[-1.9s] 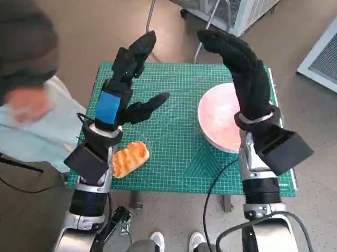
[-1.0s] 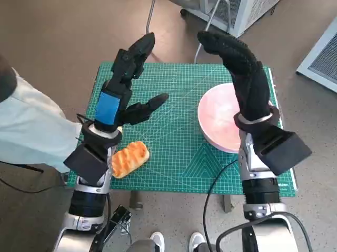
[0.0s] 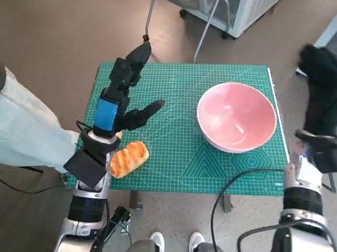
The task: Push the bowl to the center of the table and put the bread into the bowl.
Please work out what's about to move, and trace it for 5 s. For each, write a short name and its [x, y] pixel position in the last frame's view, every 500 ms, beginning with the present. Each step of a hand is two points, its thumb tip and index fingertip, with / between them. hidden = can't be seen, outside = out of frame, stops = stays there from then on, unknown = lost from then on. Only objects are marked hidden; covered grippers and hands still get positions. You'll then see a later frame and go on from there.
pink bowl: [237, 118] [237, 118] [237, 118] [221, 117] [208, 115] [204, 114] stops
left robot hand: [164, 101]/[149, 43] [163, 101]/[148, 43] [161, 99]/[147, 41] [158, 102]/[143, 44] [153, 106]/[136, 50] [147, 110]/[130, 56] [138, 114]/[120, 60] [129, 122]/[116, 69] [123, 134]/[117, 81] [119, 147]/[120, 95] [119, 164]/[129, 115]
right robot hand: [336, 76]/[305, 48] [336, 97]/[311, 83] [320, 102]/[295, 90] [301, 89]/[277, 80] [284, 77]/[259, 70] [274, 71]/[248, 64] [278, 60]/[252, 53] [279, 60]/[241, 46] [271, 72]/[217, 46] [266, 79]/[201, 47] [263, 78]/[199, 47]

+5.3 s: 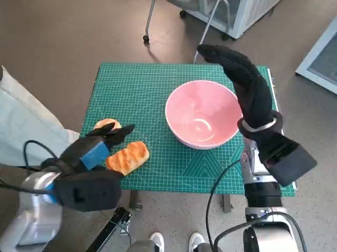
oblong striped bread: [127, 159] [128, 158] [128, 156] [124, 153] [125, 141] [130, 122] [164, 90] [203, 94] [207, 108] [205, 114] [204, 114]
left robot hand: [119, 174]/[134, 126] [126, 172]/[139, 130] [133, 170]/[144, 133] [131, 164]/[142, 134] [135, 153]/[144, 124] [142, 137]/[150, 104] [173, 110]/[189, 71] [205, 112]/[226, 79] [199, 119]/[222, 92] [188, 122]/[214, 88] [148, 120]/[171, 79]
right robot hand: [261, 78]/[199, 48] [262, 78]/[199, 47] [263, 77]/[201, 48] [264, 78]/[201, 48] [265, 78]/[202, 49] [265, 78]/[202, 49] [267, 78]/[205, 50] [278, 76]/[215, 48] [284, 77]/[219, 48] [288, 78]/[222, 48] [290, 79]/[224, 48]

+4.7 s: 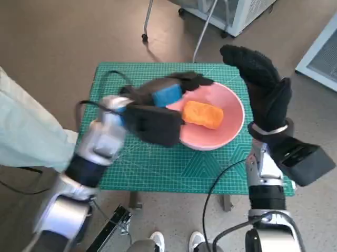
round bread bun: hidden [107, 128] [107, 128] [107, 128] [107, 128] [107, 128] [108, 127] [109, 127] [127, 90] [181, 101] [203, 117]
left robot hand: [184, 122]/[213, 82] [123, 119]/[144, 76] [91, 124]/[108, 82] [78, 135]/[94, 96] [88, 140]/[102, 106] [100, 141]/[111, 112] [105, 139]/[117, 114] [111, 137]/[122, 117] [119, 107]/[141, 78] [171, 114]/[198, 88] [191, 130]/[223, 103]

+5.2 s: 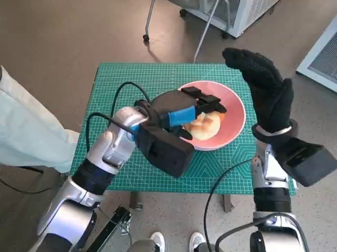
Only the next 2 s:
round bread bun: [203, 124] [197, 135] stops
left robot hand: [191, 138]/[225, 111] [188, 138]/[219, 102] [185, 107]/[197, 57] [170, 85]/[162, 26] [163, 86]/[149, 24]
right robot hand: [289, 79]/[224, 52] [289, 79]/[224, 51] [293, 78]/[227, 49] [292, 75]/[227, 43] [286, 72]/[223, 38]

